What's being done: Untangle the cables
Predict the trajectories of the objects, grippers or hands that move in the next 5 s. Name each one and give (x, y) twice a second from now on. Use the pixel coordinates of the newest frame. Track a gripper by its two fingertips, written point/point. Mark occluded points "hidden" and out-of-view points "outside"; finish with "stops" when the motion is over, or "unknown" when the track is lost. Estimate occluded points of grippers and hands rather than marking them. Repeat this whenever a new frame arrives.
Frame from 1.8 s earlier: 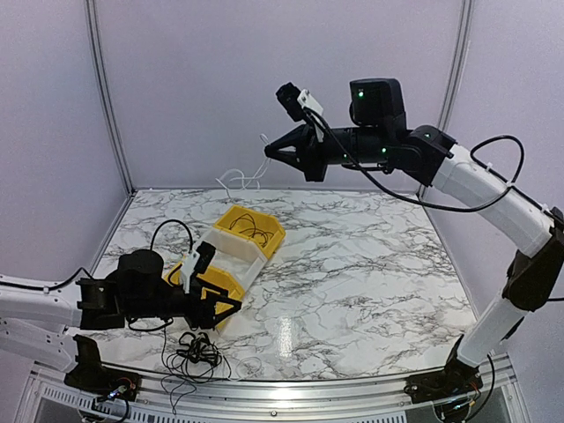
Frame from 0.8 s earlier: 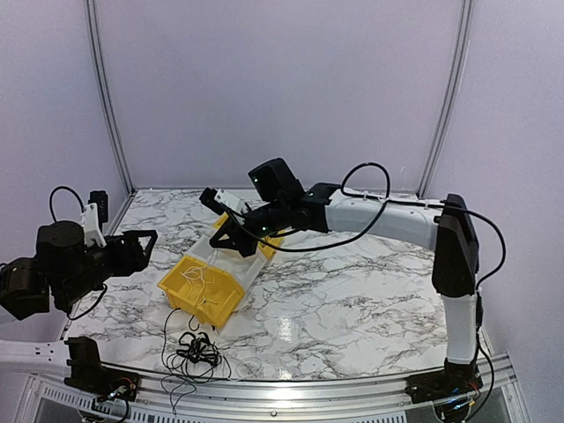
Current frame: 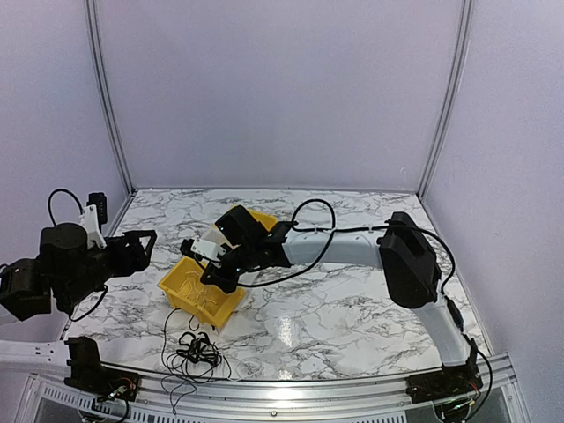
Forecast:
long thin black cable: (181, 362) (181, 362) (181, 362) (181, 362) (181, 362) (181, 362) (181, 362) (180, 362) (182, 340) (190, 290) (214, 216)
robot's left gripper: (126, 240)/(155, 235) (131, 245)/(163, 241) (137, 256)/(169, 250) (131, 255)/(160, 248) (131, 256)/(160, 249) (130, 256)/(159, 249) (131, 259)/(160, 252) (135, 261)/(166, 259) (172, 288)/(191, 303) (212, 314)/(220, 323) (216, 320)/(224, 328)
robot's right gripper: (204, 281)/(204, 280) (212, 268)/(215, 256) (209, 326)/(206, 315) (214, 350)/(208, 335) (213, 350)/(206, 336) (219, 353)/(212, 341) (220, 352)/(214, 343) (216, 344)/(216, 344) (202, 272)/(202, 272) (191, 213)/(191, 213) (239, 26)/(239, 26)

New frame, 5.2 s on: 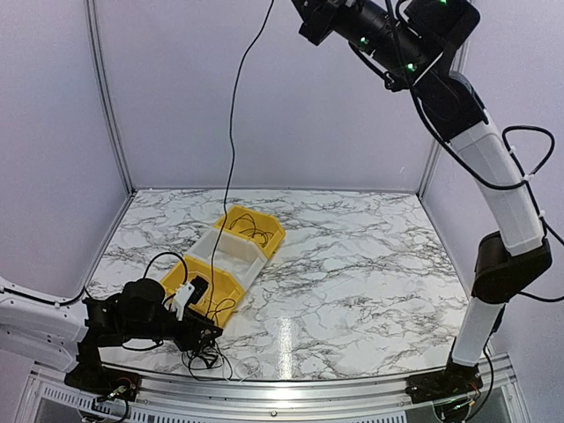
long thin black cable: (229, 181) (339, 146) (348, 143) (283, 158) (265, 149) (248, 140) (240, 186) (236, 226) (246, 244) (251, 245) (253, 247)
robot's left gripper: (213, 324)/(222, 332) (206, 328)/(217, 336) (208, 321)/(222, 330) (209, 274)/(226, 285) (187, 267)/(206, 273) (181, 270)/(201, 276) (173, 271)/(194, 277) (169, 270)/(189, 275) (165, 273)/(185, 276) stops
robot's right gripper: outside outside outside (310, 33)/(310, 33) (271, 25)/(271, 25) (262, 10)/(262, 10) (264, 6)/(264, 6) (239, 121)/(239, 121) (247, 208)/(247, 208) (265, 222)/(265, 222) (252, 243)/(252, 243)

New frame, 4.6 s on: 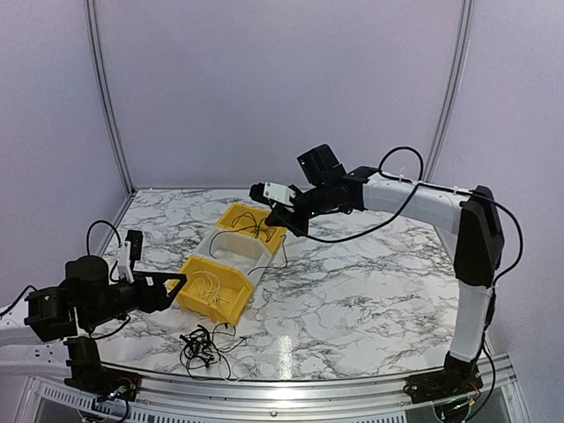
robot's left gripper: (166, 277)/(185, 278) (166, 277)/(185, 279) (167, 278)/(186, 280) (169, 281)/(189, 283) (174, 283)/(195, 285) (180, 283)/(202, 286) (188, 287)/(210, 292) (188, 287)/(210, 292) (188, 285)/(210, 289) (188, 286)/(212, 292) (184, 283)/(207, 287)
robot's right gripper: (267, 223)/(267, 223) (248, 255)/(248, 255) (234, 258)/(234, 258) (247, 242)/(247, 242) (237, 256)/(237, 256) (245, 252)/(248, 245) (285, 224)/(290, 217) (285, 243)/(293, 237) (284, 239)/(289, 236) (285, 237)/(285, 237) (255, 212)/(255, 212)

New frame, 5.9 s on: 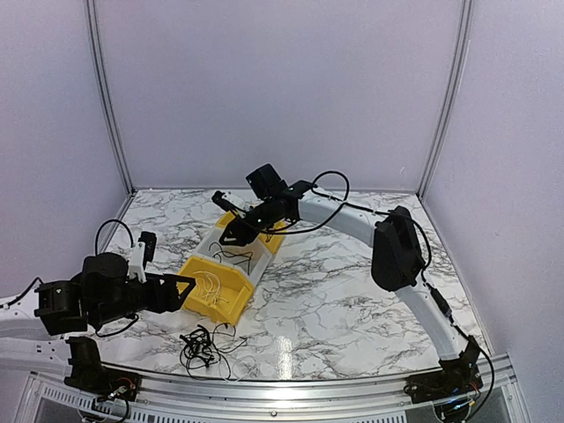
thin white cable: (237, 368) (237, 368) (237, 368) (237, 368) (237, 368) (237, 367) (237, 367) (237, 366) (206, 316) (194, 214) (205, 133)
robot's left gripper: (170, 280)/(194, 282) (170, 302)/(203, 307) (170, 332)/(190, 328) (170, 337)/(194, 331) (164, 304)/(194, 299) (163, 299)/(191, 295) (162, 298)/(191, 294) (165, 297)/(193, 294) (177, 284)/(194, 285) (163, 244)/(183, 248) (170, 238)/(194, 243)
robot's right gripper: (222, 243)/(228, 237) (242, 225)/(245, 216) (262, 254)/(263, 245) (260, 274)/(258, 268) (273, 365)/(261, 351) (253, 364)/(245, 355) (258, 368)/(248, 357) (254, 366)/(254, 366) (221, 301)/(221, 301) (204, 207)/(204, 207) (224, 70)/(224, 70)

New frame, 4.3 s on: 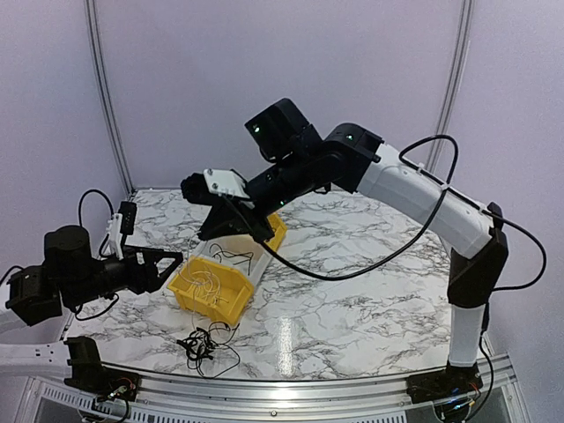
thin white cable: (188, 268) (203, 129) (207, 141) (208, 163) (211, 172) (210, 165) (213, 152) (220, 158) (204, 218) (194, 254) (190, 254)
robot's left gripper: (163, 254)/(182, 258) (157, 234)/(179, 238) (170, 227)/(195, 231) (156, 157)/(184, 155) (186, 162)/(215, 165) (178, 151)/(207, 147) (166, 207)/(194, 202) (131, 231)/(160, 222) (112, 235)/(140, 223) (105, 240)/(134, 228) (104, 242)/(133, 231)
robot's right gripper: (202, 236)/(202, 236) (212, 115)/(212, 115) (232, 86)/(232, 85) (226, 158)/(226, 157) (220, 158)/(220, 158) (219, 160)/(219, 160) (227, 125)/(227, 125) (226, 144)/(226, 144) (208, 218)/(208, 218) (204, 242)/(204, 242) (190, 233)/(190, 233)

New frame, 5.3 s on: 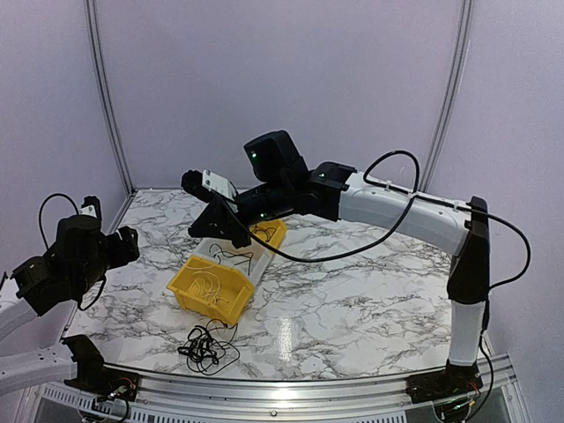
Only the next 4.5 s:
thin white cable: (187, 255) (193, 276) (201, 284) (202, 290) (205, 287) stops
robot's left gripper: (105, 242)/(135, 233) (99, 244)/(129, 234) (97, 248)/(126, 237) (98, 253)/(127, 241) (112, 259)/(144, 251) (134, 268)/(162, 264) stops
robot's right gripper: (191, 233)/(191, 233) (197, 263)/(197, 263) (217, 274)/(217, 274) (204, 295)/(204, 295) (218, 291)/(220, 281) (232, 336)/(233, 323) (229, 352)/(233, 340) (230, 343)/(225, 329) (242, 339)/(233, 328) (233, 334)/(233, 334)

